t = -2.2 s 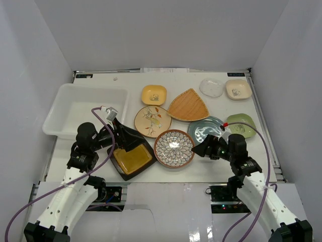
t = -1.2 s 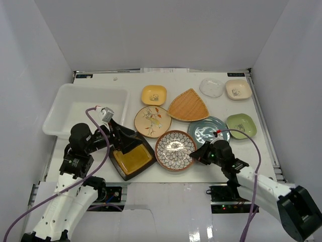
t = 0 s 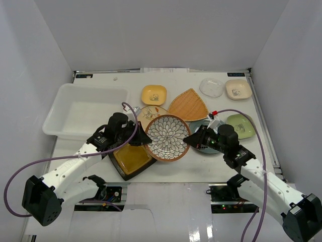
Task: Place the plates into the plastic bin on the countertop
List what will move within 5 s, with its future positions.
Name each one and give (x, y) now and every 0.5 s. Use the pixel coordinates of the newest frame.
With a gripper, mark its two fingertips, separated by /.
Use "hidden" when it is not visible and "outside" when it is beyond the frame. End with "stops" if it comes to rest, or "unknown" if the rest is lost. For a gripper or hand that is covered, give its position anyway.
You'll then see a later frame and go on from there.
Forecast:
petal-patterned plate with brown rim: (168, 138) (130, 107) (101, 94) (95, 113) (94, 116) (91, 120) (94, 122) stops
square amber plate with black rim: (132, 156) (132, 156) (132, 156) (133, 156) (133, 157) (136, 158) (150, 155) (157, 133) (154, 130) (151, 130) (138, 120)
robot's left gripper: (151, 140)/(151, 140) (146, 115)/(146, 115) (84, 111)/(84, 111) (88, 125)/(89, 124) (86, 123)/(93, 111) (104, 108)/(111, 100) (119, 122)/(127, 120) (121, 135)/(129, 132) (129, 139)/(134, 135) (139, 135)/(140, 135) (134, 121)/(135, 121)
robot's right gripper: (183, 139)/(184, 139) (182, 137)/(189, 135) (177, 149)/(185, 148) (160, 154)/(170, 152) (150, 151)/(156, 151) (152, 158)/(152, 158) (171, 146)/(171, 146) (178, 128)/(178, 128) (175, 124)/(175, 124) (173, 126)/(173, 126) (177, 130)/(181, 129)

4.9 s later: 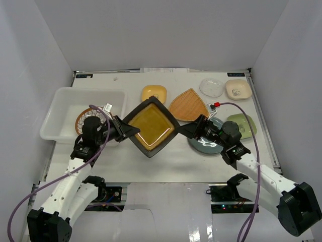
square amber plate with black rim: (151, 127) (99, 100) (94, 113) (95, 114) (94, 115) (95, 117) (96, 120) stops
robot's left gripper: (138, 129)/(139, 129) (92, 109)/(93, 108) (88, 122)/(88, 121) (87, 125)/(90, 118) (77, 128)/(84, 113) (78, 129)/(84, 114) (69, 131)/(77, 117) (92, 107)/(103, 96) (145, 133)/(154, 134) (157, 138)/(165, 142) (158, 136)/(168, 139)
robot's right gripper: (175, 128)/(179, 129) (181, 139)/(188, 138) (183, 147)/(190, 145) (184, 147)/(192, 146) (193, 148)/(202, 151) (200, 144)/(212, 151) (206, 140)/(218, 147) (210, 144)/(222, 154) (212, 141)/(218, 152) (215, 147)/(215, 149) (216, 145)/(216, 146)

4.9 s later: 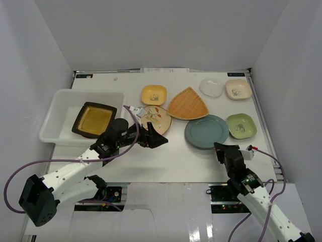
round teal plate: (207, 132) (202, 139) (192, 145) (186, 141) (180, 134) (159, 118) (138, 102) (99, 99) (93, 109) (94, 113) (97, 118)
robot's left gripper: (158, 137)/(167, 140) (161, 130)/(173, 131) (158, 146)/(169, 144) (161, 149)/(170, 146) (165, 137)/(165, 137) (158, 136)/(159, 136) (127, 110)/(127, 110) (88, 108)/(88, 108) (80, 116)/(80, 116) (83, 120)/(85, 117) (82, 131)/(90, 118)
robot's right gripper: (216, 144)/(216, 145) (215, 147)/(215, 147) (208, 148)/(208, 148) (202, 143)/(202, 143) (201, 143)/(201, 143) (188, 141)/(195, 146) (186, 141)/(194, 144) (185, 144)/(195, 145) (185, 147)/(195, 147) (182, 145)/(191, 145) (173, 137)/(182, 140)

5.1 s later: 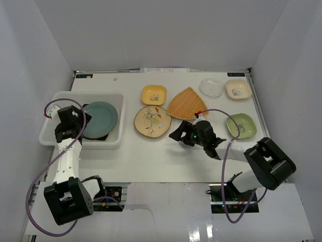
round beige bird plate: (152, 122) (151, 121) (157, 128) (144, 126) (100, 110) (95, 120) stops
triangular woven plate: (188, 105) (188, 105) (188, 105) (188, 105) (188, 105) (188, 105) (188, 105) (188, 105) (188, 106) (172, 107) (109, 102)
robot's left gripper: (77, 130)/(86, 117) (71, 127)/(82, 114) (98, 117)/(110, 110) (112, 100)/(122, 103) (112, 91)/(123, 98) (112, 99)/(125, 104) (109, 102)/(123, 104) (121, 122)/(132, 123) (124, 129)/(135, 133) (125, 114)/(135, 120) (119, 104)/(129, 111)
robot's right gripper: (170, 135)/(179, 138) (162, 127)/(169, 130) (168, 138)/(168, 138) (170, 122)/(170, 122) (115, 106)/(115, 106) (104, 112)/(109, 112) (117, 111)/(128, 110) (192, 110)/(204, 118) (202, 113)/(204, 115) (200, 112)/(201, 112) (130, 99)/(131, 99)

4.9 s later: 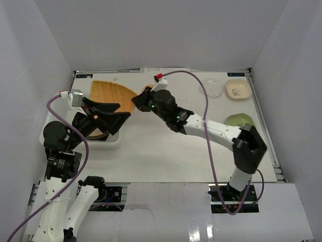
triangular woven plate: (111, 100) (97, 119) stops
small yellow square dish: (154, 95) (154, 95) (154, 95) (154, 95) (154, 95) (153, 95) (145, 81) (126, 66) (101, 108) (94, 115) (93, 117)
small green square dish: (242, 126) (242, 126) (242, 126) (242, 126) (242, 126) (241, 129) (238, 132) (218, 124) (179, 117) (154, 115) (116, 102)
robot's left gripper: (120, 104)/(129, 111) (114, 105)/(126, 109) (114, 103)/(126, 103) (149, 108)/(162, 107) (161, 96)/(174, 99) (163, 102)/(167, 104) (165, 94)/(165, 94) (134, 71)/(134, 71) (109, 115)/(110, 114) (97, 101)/(115, 96) (57, 98)/(72, 96)
robot's right gripper: (134, 98)/(135, 98) (113, 110)/(114, 110) (124, 106)/(134, 105) (213, 112)/(218, 114) (224, 119)/(236, 123) (224, 127)/(236, 130) (229, 124)/(229, 124) (207, 117)/(207, 117) (170, 125)/(170, 125) (146, 128)/(146, 128) (100, 114)/(100, 114)

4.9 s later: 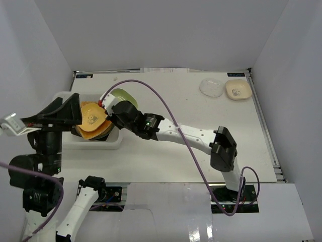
small green square dish: (123, 101) (95, 106) (92, 117) stops
small cream square dish: (238, 89) (238, 89) (238, 89) (238, 89) (238, 89) (238, 93) (238, 99) (234, 108) (197, 98) (120, 99) (89, 115)
robot's left gripper: (61, 95)/(77, 91) (71, 101)/(86, 100) (73, 102)/(88, 99) (96, 114)/(112, 112) (103, 117)/(119, 117) (104, 117)/(120, 118) (104, 117)/(120, 118) (104, 117)/(120, 118) (101, 117)/(117, 117) (59, 108)/(73, 110) (56, 112)/(71, 114)
robot's right gripper: (113, 116)/(113, 116) (88, 120)/(88, 120) (90, 124)/(97, 113) (209, 76)/(214, 76) (228, 89)/(236, 89) (228, 93)/(234, 94) (223, 100)/(232, 102) (222, 104)/(223, 104) (187, 99)/(187, 99) (103, 111)/(103, 111) (83, 131)/(87, 120)

